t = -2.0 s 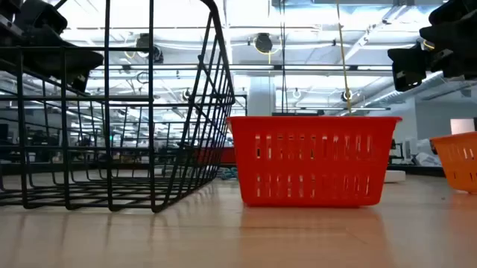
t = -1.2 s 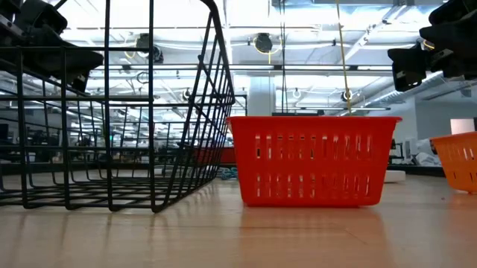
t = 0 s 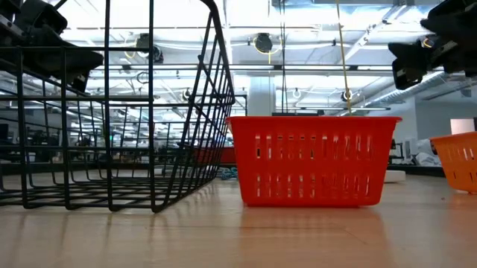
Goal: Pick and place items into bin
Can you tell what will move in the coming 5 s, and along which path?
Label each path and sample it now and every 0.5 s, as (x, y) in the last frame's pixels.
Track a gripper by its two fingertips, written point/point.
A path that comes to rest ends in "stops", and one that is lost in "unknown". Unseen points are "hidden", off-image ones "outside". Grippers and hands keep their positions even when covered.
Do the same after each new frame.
robot's right gripper: (426, 31)/(395, 54) (430, 1)/(398, 33) outside (367, 24)/(348, 40) (337, 89)/(337, 100) (348, 131)/(359, 144) (340, 158)/(353, 170) (322, 150)/(335, 166) (319, 145)/(328, 160) (322, 144)/(324, 156) (328, 118)/(326, 125)

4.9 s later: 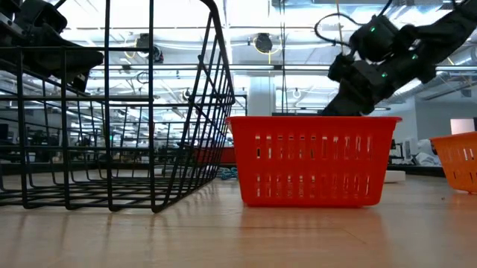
blue braided cable: (230, 173) (230, 173) (230, 173) (230, 173) (230, 173) (230, 173) (230, 173) (229, 173) (226, 143) (212, 46) (173, 38)
robot's left gripper: (105, 59)/(103, 57) (105, 59)/(103, 57) (110, 55)/(108, 53) (111, 39)/(109, 36) (113, 33)/(112, 31) (114, 42)/(113, 39) (114, 49)/(113, 46) (114, 49)/(113, 46) (114, 49)/(113, 46) (114, 48)/(113, 45) (114, 39)/(113, 36)
robot's right gripper: (321, 117)/(320, 125) (338, 111)/(333, 117) (336, 99)/(331, 107) (328, 102)/(323, 106) (282, 103)/(281, 106) (273, 141)/(268, 139) (262, 162)/(256, 156) (256, 174)/(252, 170) (256, 145)/(255, 145) (233, 53)/(233, 53) (187, 35)/(187, 36)

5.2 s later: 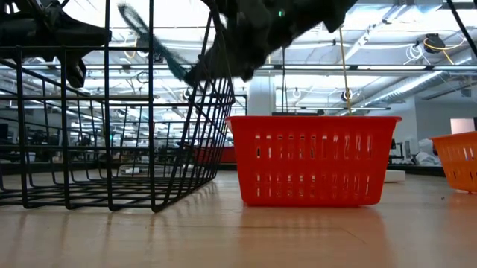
blue braided cable: (157, 46) (158, 41) (138, 111) (119, 176) stops
black and white braided cable: (146, 170) (146, 170) (146, 170) (146, 170) (146, 170) (146, 170) (146, 170) (146, 170) (150, 161) (160, 132) (159, 84)
robot's left gripper: (114, 38)/(113, 34) (114, 38)/(113, 35) (113, 33)/(112, 30) (120, 57)/(118, 45) (121, 98)/(123, 90) (127, 129)/(132, 126) (131, 152)/(137, 149) (131, 177)/(137, 177) (149, 173)/(150, 173) (169, 132)/(169, 131) (162, 87)/(162, 85)
robot's right gripper: (189, 70)/(189, 70) (182, 58)/(183, 59) (169, 14)/(173, 31) outside outside outside outside outside outside outside outside

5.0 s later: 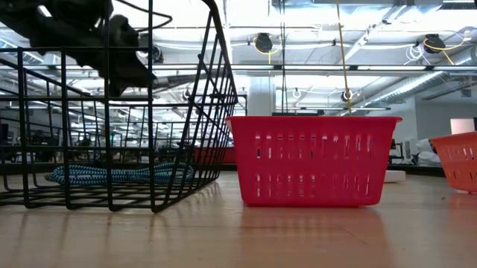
black and white braided cable: (159, 81) (153, 54) (91, 158) (77, 182) stops
robot's left gripper: (161, 85)/(161, 84) (131, 59)/(129, 55) (74, 21)/outside (79, 22)/outside outside outside outside outside outside outside outside
robot's right gripper: outside outside outside outside outside outside outside outside/(393, 11) outside/(393, 20) stops

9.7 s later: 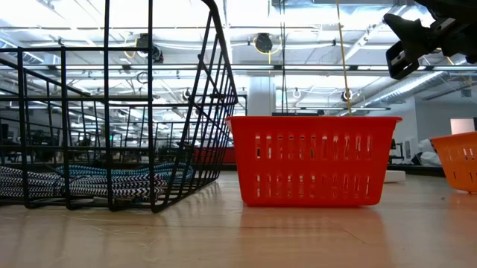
white wall charger: hidden hidden hidden hidden hidden hidden (133, 2) (190, 5) (262, 10) (295, 56) (294, 81)
robot's left gripper: outside outside outside outside outside outside outside outside (286, 3)/outside (319, 52)/(310, 39) (317, 81)/(308, 69)

